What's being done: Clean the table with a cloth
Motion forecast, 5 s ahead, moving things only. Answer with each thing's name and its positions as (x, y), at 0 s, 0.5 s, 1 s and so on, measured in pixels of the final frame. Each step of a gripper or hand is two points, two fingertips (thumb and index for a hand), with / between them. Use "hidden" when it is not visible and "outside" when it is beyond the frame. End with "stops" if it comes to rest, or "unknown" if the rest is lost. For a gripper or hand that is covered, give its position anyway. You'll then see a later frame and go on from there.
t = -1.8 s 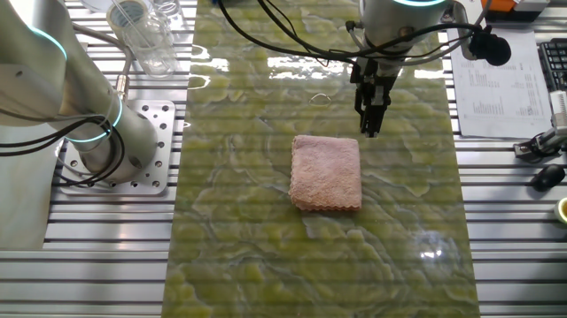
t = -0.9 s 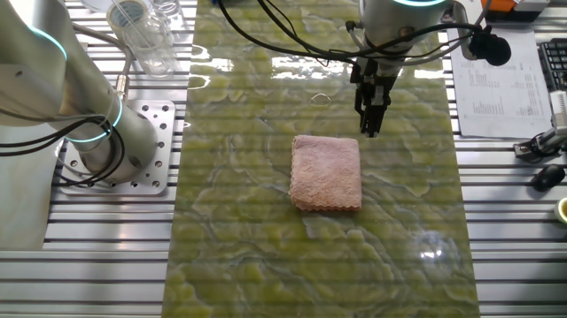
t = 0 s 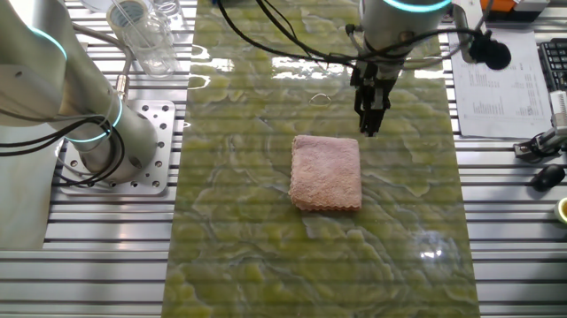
pink folded cloth: (326, 173) (326, 173) (326, 173) (326, 173) (326, 175) (321, 187) (315, 203) (311, 213) (313, 202) (317, 188) (317, 174)
human hand: outside outside outside (289, 129)/(280, 147) (303, 170)/(293, 186) (300, 191)/(289, 206) (293, 207)/(282, 221) (288, 216)/(276, 228) (291, 195)/(278, 208) (296, 176)/(284, 190) (296, 162)/(286, 177)
gripper: (360, 85)/(365, 131) (359, 102)/(363, 123) (360, 120)/(360, 121) (352, 133)/(352, 133) (346, 141)/(346, 141) (345, 144)/(345, 144) (360, 138)/(362, 145) (358, 137)/(360, 146) (348, 148)/(351, 166) (345, 164)/(350, 181) (327, 164)/(336, 191)

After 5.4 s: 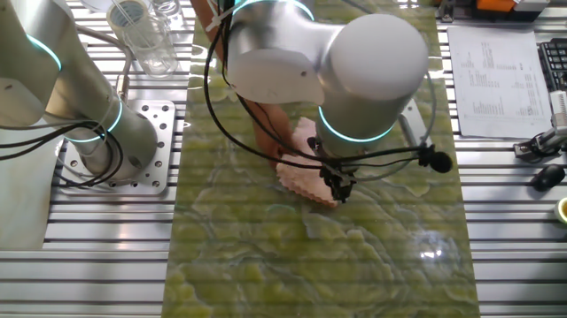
pink folded cloth: (315, 164) (300, 172) (292, 187) (285, 202) (279, 200) (278, 197) (277, 194) (276, 191) (277, 190) (279, 183) (283, 178)
human hand: (294, 153)/(283, 168) (275, 164)/(265, 177) (266, 180)/(256, 194) (262, 194)/(250, 206) (259, 189)/(245, 201) (258, 181)/(245, 195) (256, 180)/(243, 193) (259, 169)/(248, 183) outside outside outside
gripper: (323, 156)/(335, 191) (320, 150)/(330, 184) (312, 153)/(322, 187) (306, 165)/(317, 199) (292, 176)/(305, 210) (290, 177)/(301, 209) (291, 183)/(298, 202) (296, 190)/(297, 193) (297, 187)/(298, 189) (299, 180)/(300, 182) (305, 175)/(305, 177)

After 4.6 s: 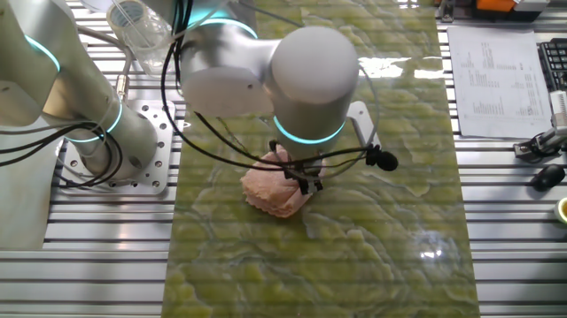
pink folded cloth: (280, 181) (284, 177) (290, 171) (295, 165) (302, 157) (308, 149) (310, 148) (310, 149) (308, 144) (308, 137) (308, 131)
gripper: (300, 178)/(301, 180) (305, 174)/(306, 177) (308, 169)/(309, 171) (315, 163)/(316, 165) (323, 154)/(323, 157) (330, 145)/(331, 147) (332, 144)/(332, 147) (331, 145)/(332, 147) (328, 140)/(329, 142) (328, 132)/(328, 134) (326, 125)/(327, 127)

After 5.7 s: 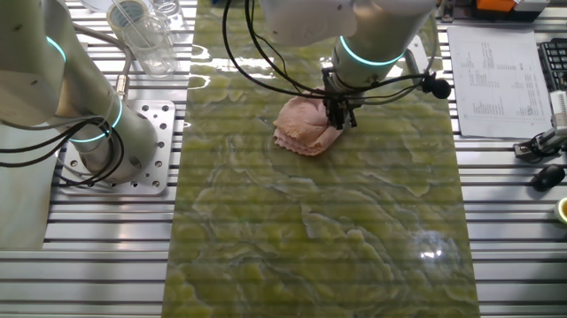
pink folded cloth: (308, 123) (312, 113) (311, 111) (311, 110) (310, 108) (310, 106) (309, 107) (300, 104) (295, 102) stops
gripper: (329, 118)/(330, 120) (332, 111)/(332, 113) (332, 109)/(332, 111) (331, 106)/(332, 108) (330, 106)/(331, 108) (329, 105)/(330, 107) (328, 106)/(329, 108) (321, 104)/(322, 106) (310, 104)/(311, 106) stops

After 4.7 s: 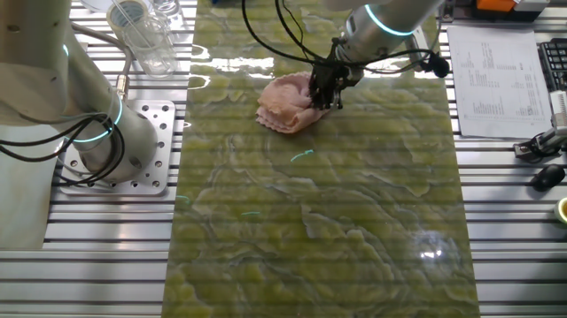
pink folded cloth: (292, 102) (292, 104) (291, 107) (293, 110) (294, 111) (293, 106) (293, 99) (293, 97) (291, 92) (288, 84) (285, 77)
gripper: (308, 105)/(309, 107) (307, 106)/(308, 108) (307, 107)/(308, 109) (310, 110)/(311, 112) (311, 110)/(312, 112) (311, 103)/(312, 105) (310, 95)/(310, 97) (311, 95)/(311, 97) (311, 96)/(311, 98) (305, 91)/(306, 93) (300, 79)/(301, 81)

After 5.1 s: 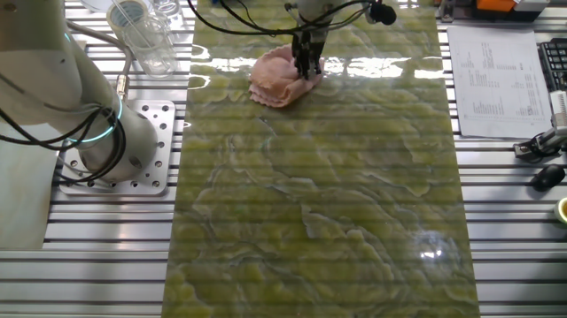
pink folded cloth: (284, 76) (287, 86) (290, 95) (291, 99) (291, 100) (291, 101) (289, 93) (286, 83) (285, 76) (292, 79) (298, 82)
gripper: (299, 76)/(300, 78) (302, 81)/(303, 83) (308, 93)/(308, 95) (310, 104)/(311, 106) (310, 107)/(311, 108) (308, 99)/(309, 101) (304, 84)/(305, 86) (299, 74)/(300, 76) (300, 72)/(300, 74) (309, 73)/(310, 75) (317, 83)/(317, 84)

